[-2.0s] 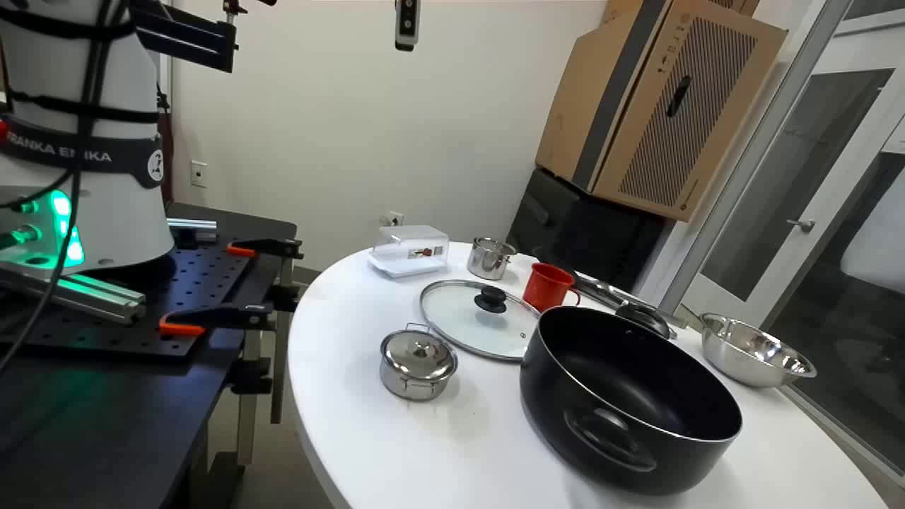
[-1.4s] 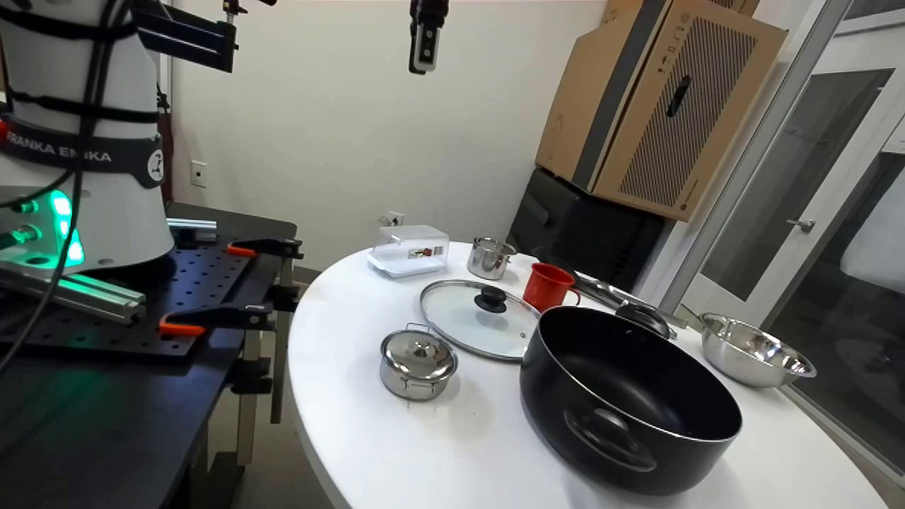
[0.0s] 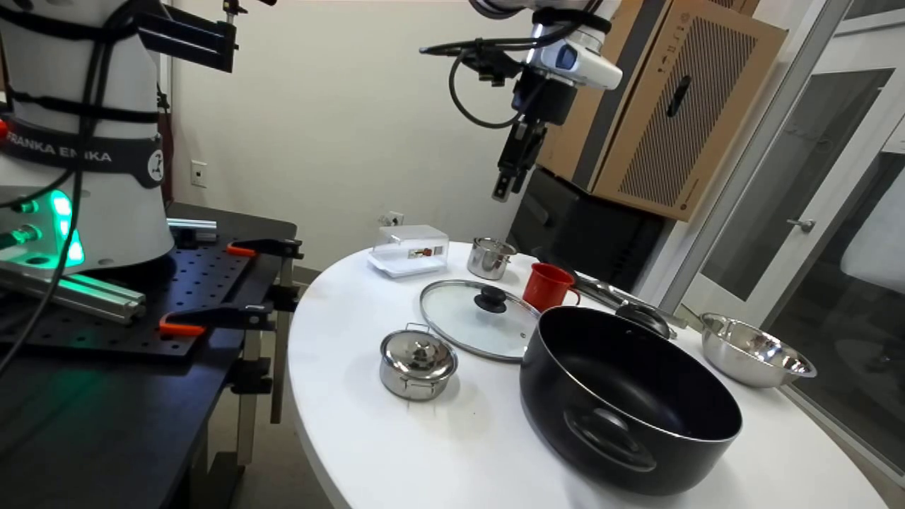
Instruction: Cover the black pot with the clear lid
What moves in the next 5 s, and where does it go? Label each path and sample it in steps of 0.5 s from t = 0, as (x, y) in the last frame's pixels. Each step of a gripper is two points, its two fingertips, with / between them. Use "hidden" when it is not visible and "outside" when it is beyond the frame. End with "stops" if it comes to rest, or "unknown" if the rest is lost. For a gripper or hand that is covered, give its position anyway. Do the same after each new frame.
clear glass lid with black knob: (484, 320) (484, 320) (484, 320) (484, 320) (484, 320) (484, 320) (484, 320) (491, 320) (489, 317) (483, 272) (493, 243)
gripper: (500, 203)/(513, 194) (487, 235)/(504, 224) (482, 278)/(504, 264) (490, 294)/(514, 281) (493, 295)/(517, 284) (488, 299)/(514, 289) (480, 298)/(505, 289) (488, 302)/(504, 297) (486, 299)/(500, 294) (479, 258)/(489, 252) (486, 227)/(496, 221)

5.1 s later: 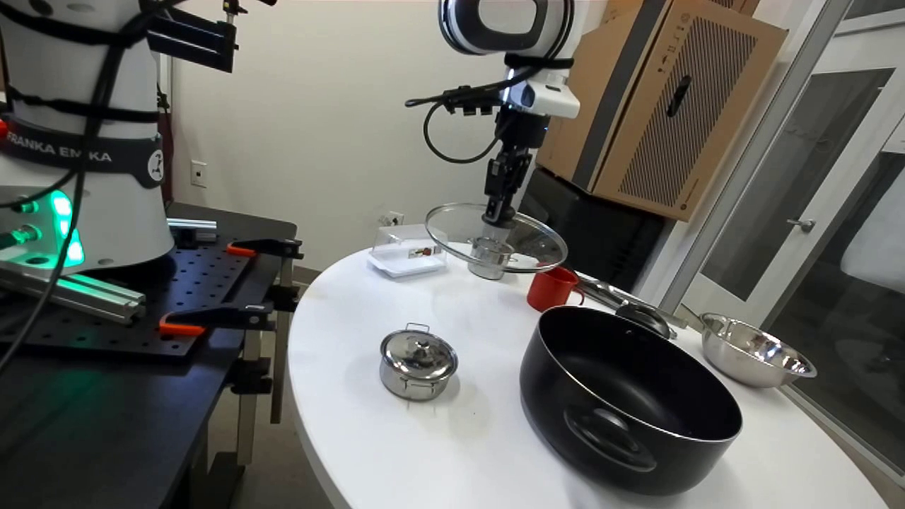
clear glass lid with black knob: (496, 236) (532, 227) (578, 246) (618, 283) (636, 316) (647, 337) (648, 350) (647, 358) (646, 362) stops
gripper: (492, 221)/(502, 215) (525, 203)/(537, 198) (572, 217)/(586, 216) (608, 254)/(625, 255) (628, 289)/(648, 290) (632, 305)/(653, 305) (633, 318)/(655, 318) (632, 326)/(654, 326) (630, 329)/(653, 329) stops

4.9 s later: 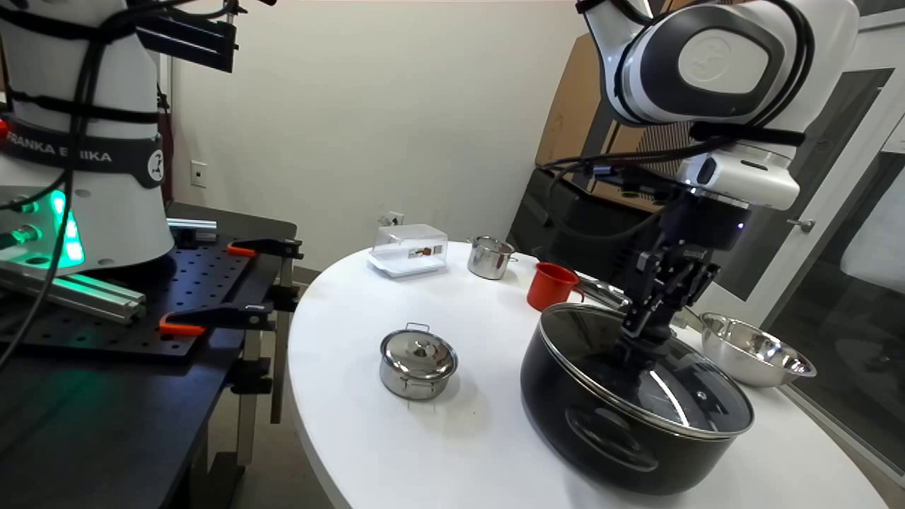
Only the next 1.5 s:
gripper: (630, 336)/(652, 335) (625, 335)/(652, 334) (631, 313)/(677, 311) (620, 238)/(656, 232)

